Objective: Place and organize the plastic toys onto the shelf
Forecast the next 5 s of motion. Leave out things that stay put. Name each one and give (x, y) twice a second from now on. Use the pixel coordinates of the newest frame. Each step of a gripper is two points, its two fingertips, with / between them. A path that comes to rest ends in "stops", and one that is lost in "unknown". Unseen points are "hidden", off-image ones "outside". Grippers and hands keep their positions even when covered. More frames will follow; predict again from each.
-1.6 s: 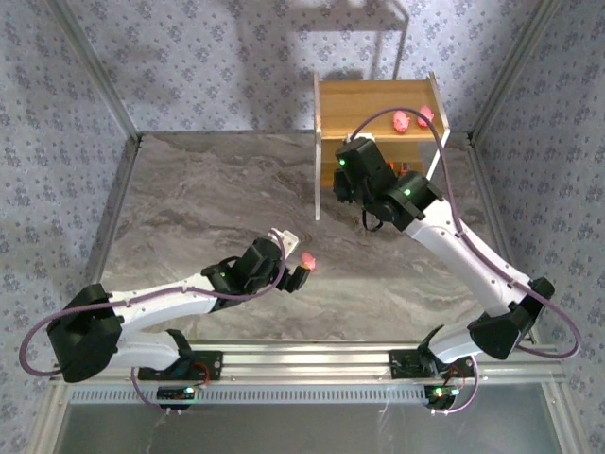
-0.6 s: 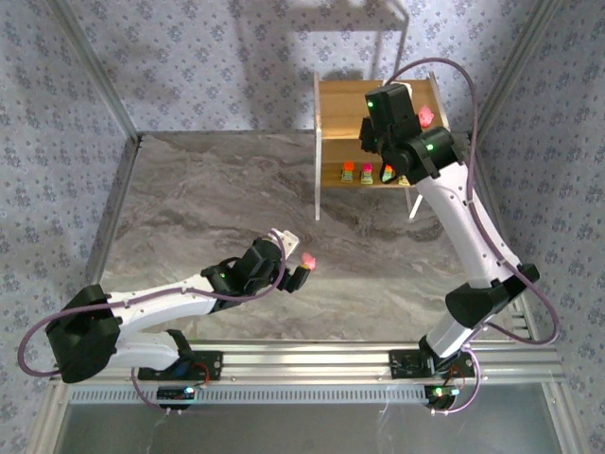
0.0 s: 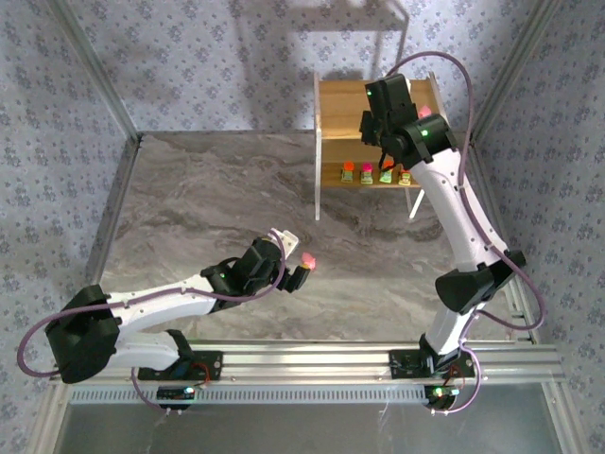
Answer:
robot's left gripper: (275, 246)/(304, 266) (275, 246)/(304, 265) (274, 245)/(303, 264) (274, 245)/(303, 264) (274, 245)/(303, 264) (274, 245)/(303, 264) (274, 245)/(303, 264) (272, 244)/(302, 263) (270, 243)/(299, 261) (267, 242)/(297, 259) (262, 241)/(293, 257)
robot's right gripper: (375, 124)/(386, 126) (378, 122)/(389, 124) (377, 124)/(389, 126) (377, 121)/(391, 123) (375, 121)/(391, 124) (373, 121)/(393, 125) (373, 122)/(394, 125) (372, 127)/(393, 129) (359, 151)/(384, 152) (342, 179)/(372, 177) (333, 203)/(363, 200)

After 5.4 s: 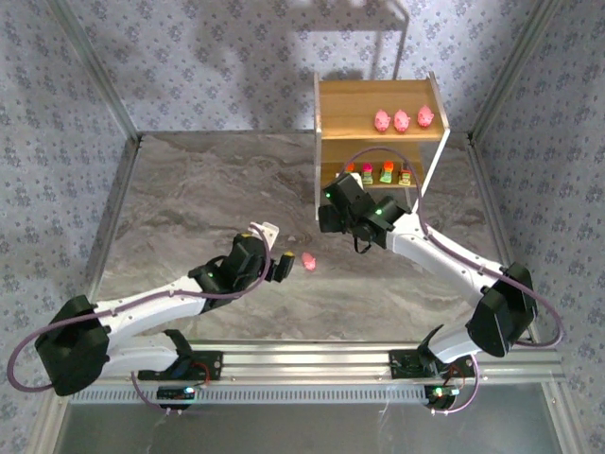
robot's left gripper: (256, 240)/(288, 254) (251, 239)/(283, 251) (250, 239)/(282, 251) (247, 239)/(280, 248) (244, 240)/(276, 248) stops
robot's right gripper: (328, 216)/(358, 213) (319, 227)/(348, 223) (308, 238)/(335, 233) (305, 254)/(330, 249) (302, 263)/(323, 257) (302, 268)/(319, 262) (299, 263)/(315, 259) stops

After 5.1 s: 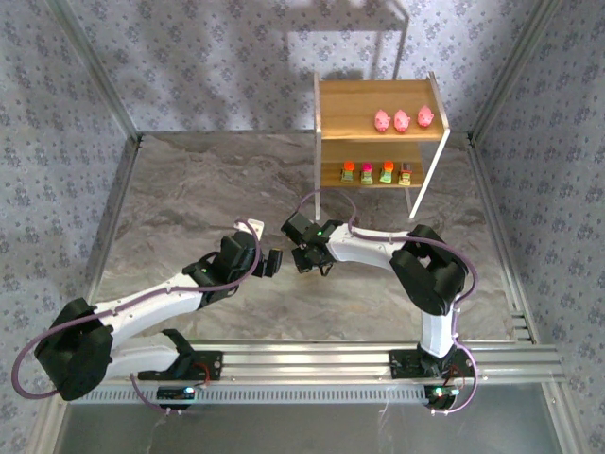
robot's left gripper: (243, 242)/(275, 251) (243, 243)/(275, 251) (244, 243)/(276, 252) (246, 244)/(278, 253) (259, 248)/(289, 262) (270, 248)/(299, 266) (276, 247)/(304, 267) stops
robot's right gripper: (304, 263)/(316, 259) (305, 263)/(314, 260) (309, 261)/(318, 258) (313, 252)/(322, 249) (317, 236)/(327, 233) (330, 215)/(340, 213) (342, 191)/(353, 190) (356, 165)/(367, 165) (353, 131)/(364, 131) (352, 122)/(363, 122) (353, 124)/(363, 124)

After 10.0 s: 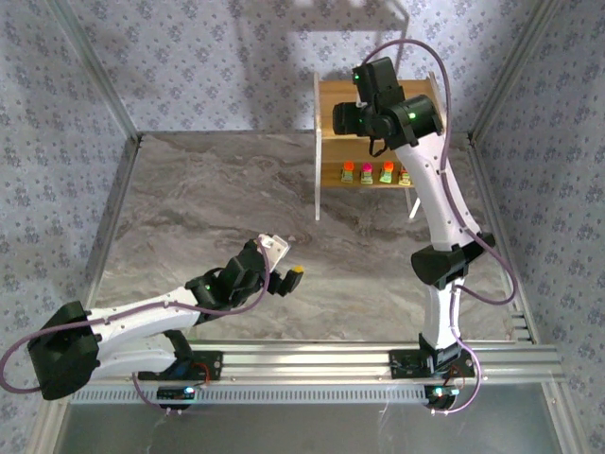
robot's left gripper: (270, 246)/(298, 267) (267, 244)/(296, 264) (253, 240)/(284, 255) (233, 236)/(266, 245) (216, 228)/(251, 235) (200, 220)/(235, 223) (176, 212)/(210, 212) (169, 217)/(202, 215) (178, 222)/(210, 221) stops
robot's right gripper: (342, 119)/(370, 118) (355, 124)/(391, 123) (384, 163)/(424, 162) (409, 195)/(449, 199) (411, 211)/(450, 217) (410, 224)/(446, 230) (416, 220)/(453, 227) (418, 221)/(454, 228) (416, 217)/(451, 222) (409, 215)/(441, 217) (403, 209)/(434, 209)

